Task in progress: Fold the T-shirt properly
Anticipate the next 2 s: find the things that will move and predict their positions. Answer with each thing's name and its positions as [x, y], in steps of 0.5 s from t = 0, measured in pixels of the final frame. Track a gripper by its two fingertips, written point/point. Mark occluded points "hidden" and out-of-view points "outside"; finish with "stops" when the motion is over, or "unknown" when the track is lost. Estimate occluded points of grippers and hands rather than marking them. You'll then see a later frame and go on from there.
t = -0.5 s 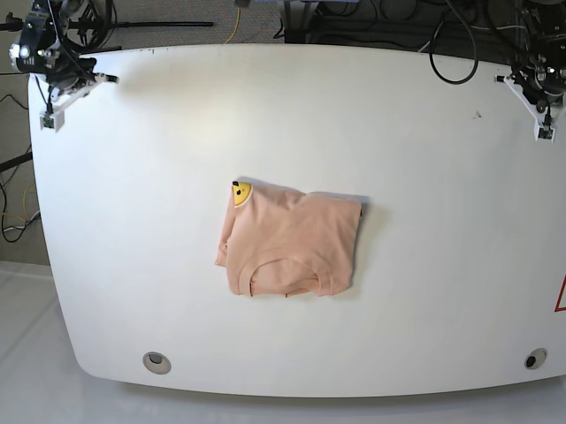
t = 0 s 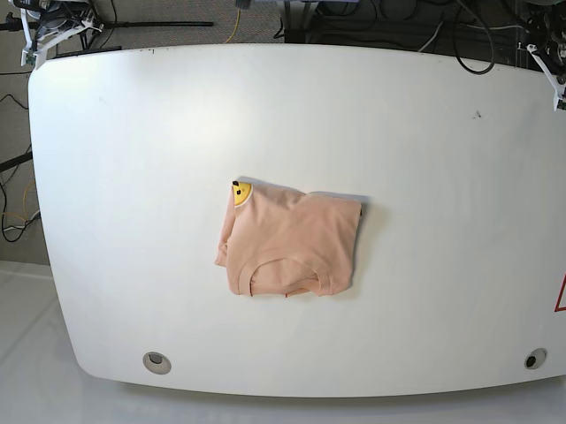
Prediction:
robot's left gripper: [558, 69]/[557, 69] [540, 27]/[539, 27] outside [453, 0]/outside [439, 20]/[438, 20]
robot's right gripper: [73, 34]/[72, 34] [100, 3]/[99, 3] outside outside outside

